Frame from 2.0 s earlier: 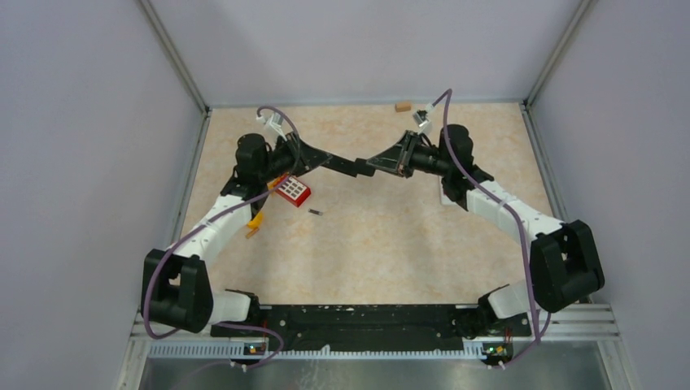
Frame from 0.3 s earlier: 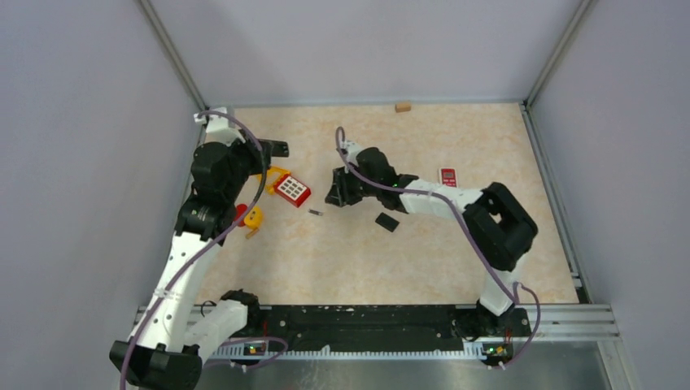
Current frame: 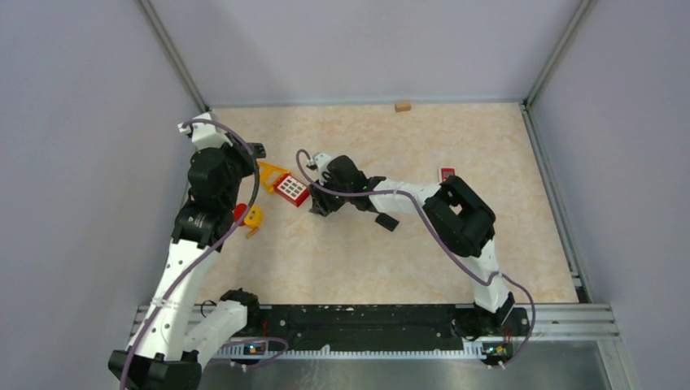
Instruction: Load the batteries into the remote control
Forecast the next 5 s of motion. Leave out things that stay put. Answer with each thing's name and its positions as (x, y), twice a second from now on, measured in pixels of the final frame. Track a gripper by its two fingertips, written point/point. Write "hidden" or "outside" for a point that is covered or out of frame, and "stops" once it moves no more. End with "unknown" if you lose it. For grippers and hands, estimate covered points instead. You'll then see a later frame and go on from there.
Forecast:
black remote control: (241, 150) hidden hidden (291, 169) (339, 183) (346, 198) (347, 200) (347, 200) (348, 200) (348, 199) (348, 184)
dark battery: (315, 212) hidden hidden hidden hidden hidden hidden hidden hidden (364, 208) (365, 191)
robot's left gripper: (245, 147)/(249, 145) (231, 151)/(235, 149) (238, 155)/(242, 152) (312, 162)/(315, 161) (339, 183)/(340, 180) (345, 193)/(346, 190) (346, 195)/(347, 192) (346, 194)/(347, 192) (346, 195)/(347, 192) (347, 193)/(347, 190) (346, 177)/(346, 174)
robot's right gripper: (313, 210)/(322, 202) (310, 218)/(315, 210) (318, 213)/(318, 212) (352, 173)/(353, 172) (368, 195)/(369, 194) (366, 205)/(367, 204) (365, 206)/(366, 205) (364, 209)/(366, 208) (361, 210)/(367, 203) (362, 192)/(381, 181) (367, 178)/(388, 181)

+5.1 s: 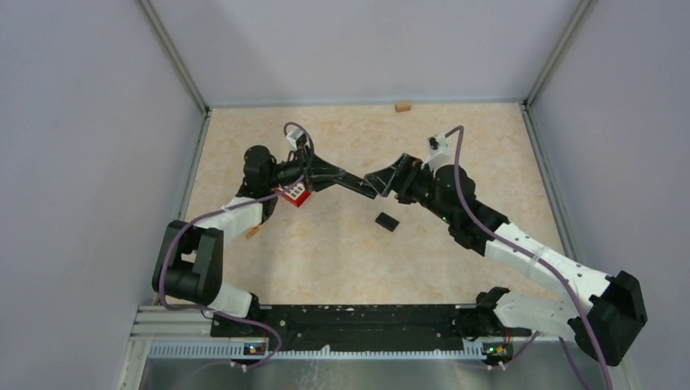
black remote control: (348, 181) (348, 175) (348, 173) (348, 172) (346, 174) (346, 181) (338, 198) (332, 213) (315, 208) hidden hidden
dark battery: (365, 187) (364, 180) (363, 177) (363, 176) (362, 178) (361, 188) hidden hidden (347, 241) (347, 246) (346, 249)
robot's left gripper: (346, 174)/(345, 171) (344, 168)/(344, 165) (344, 166)/(343, 163) (344, 166)/(343, 162) (343, 167)/(342, 163) (343, 174)/(344, 171) (329, 213)/(333, 212) (335, 208)/(339, 208) (319, 203)/(324, 203) (275, 178)/(280, 177) (268, 170)/(273, 168)
robot's right gripper: (367, 175)/(386, 180) (368, 172)/(379, 178) (372, 167)/(376, 171) (371, 170)/(373, 172) (368, 171)/(371, 174) (363, 175)/(375, 178) (358, 215)/(369, 213) (356, 231)/(366, 228) (349, 233)/(361, 229) (338, 240)/(354, 238) (337, 254)/(354, 259)

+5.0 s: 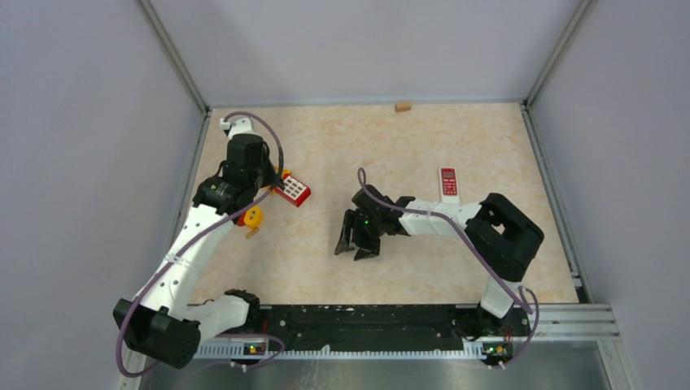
black remote control: hidden hidden hidden hidden hidden (337, 213) (347, 222) stops
robot's left gripper: (268, 170)/(273, 168) (267, 169)/(271, 167) (265, 168)/(270, 166) (267, 169)/(271, 168) (284, 173)/(288, 172) (340, 208)/(342, 207) (347, 216)/(348, 214) stops
robot's right gripper: (336, 253)/(353, 258) (340, 243)/(351, 248) (342, 243)/(349, 246) (341, 250)/(347, 250) (349, 230)/(349, 230) (366, 217)/(366, 217) (367, 233)/(368, 232) (363, 234)/(364, 232) (363, 236)/(364, 235) (362, 239)/(365, 235) (361, 233)/(361, 232)

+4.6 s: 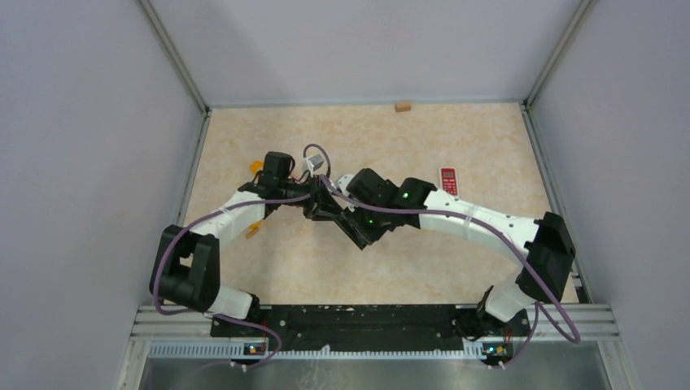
black remote control: (346, 224) (346, 223) (345, 222) (344, 222) (318, 218) (293, 214) (286, 212) (291, 211) (318, 211) (335, 197) (339, 191)
dark battery: hidden hidden hidden (367, 240) (352, 265) (353, 282) hidden hidden hidden (359, 194) hidden
robot's left gripper: (346, 217)/(347, 215) (345, 217)/(346, 215) (343, 215)/(345, 213) (341, 214)/(343, 212) (320, 213)/(322, 211) (290, 209)/(292, 206) (284, 209)/(286, 206) (287, 207)/(289, 204) (317, 205)/(319, 204) (335, 189)/(336, 189) (340, 181)/(341, 181)
robot's right gripper: (361, 239)/(365, 235) (360, 232)/(360, 231) (358, 230)/(360, 228) (362, 220)/(366, 218) (363, 232)/(372, 228) (350, 280)/(360, 263) (351, 291)/(356, 274) (349, 273)/(350, 272) (375, 232)/(377, 232) (363, 193)/(364, 192) (352, 198)/(353, 196)

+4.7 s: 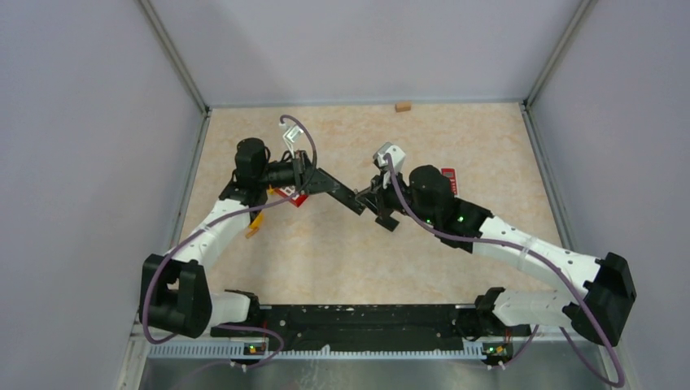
black remote control: (339, 192) (339, 190) (339, 188) (341, 186) (341, 185) (345, 181) (344, 173) stops
dark battery: (359, 194) hidden hidden hidden hidden (359, 192) (359, 182) stops
robot's left gripper: (338, 184)/(339, 185) (341, 181)/(341, 181) (341, 181)/(341, 181) (341, 180)/(341, 180) (342, 179)/(342, 179) (343, 172)/(343, 172) (342, 164)/(342, 163) stops
robot's right gripper: (357, 195)/(359, 194) (352, 198)/(353, 196) (350, 201)/(352, 198) (350, 206)/(354, 199) (348, 207)/(357, 193) (359, 171)/(383, 167) (358, 171)/(373, 180) (349, 173)/(362, 182) (349, 171)/(359, 178) (352, 174)/(357, 178) (349, 169)/(362, 174)

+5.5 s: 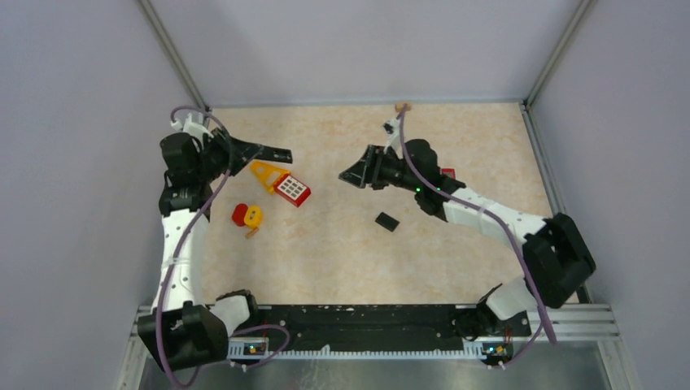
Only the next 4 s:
black remote control: (263, 152) (229, 137) (205, 123) (205, 122) (207, 122) (207, 122) (241, 122) (293, 145) (304, 168)
dark battery: (280, 155) (247, 136) (223, 122) (224, 121) (225, 121) (225, 121) (260, 124) (311, 152) (320, 176)
robot's left gripper: (260, 148)/(262, 146) (221, 133)/(222, 130) (196, 119)/(197, 116) (197, 119)/(198, 116) (198, 119)/(199, 116) (198, 119)/(199, 116) (227, 118)/(227, 115) (293, 139)/(294, 138) (302, 165)/(303, 166)
robot's right gripper: (339, 176)/(351, 176) (267, 243)/(276, 230) (240, 250)/(244, 231) (247, 245)/(251, 229) (251, 239)/(252, 227) (251, 237)/(251, 235) (285, 237)/(285, 235) (354, 234)/(356, 233) (366, 241)/(371, 238)

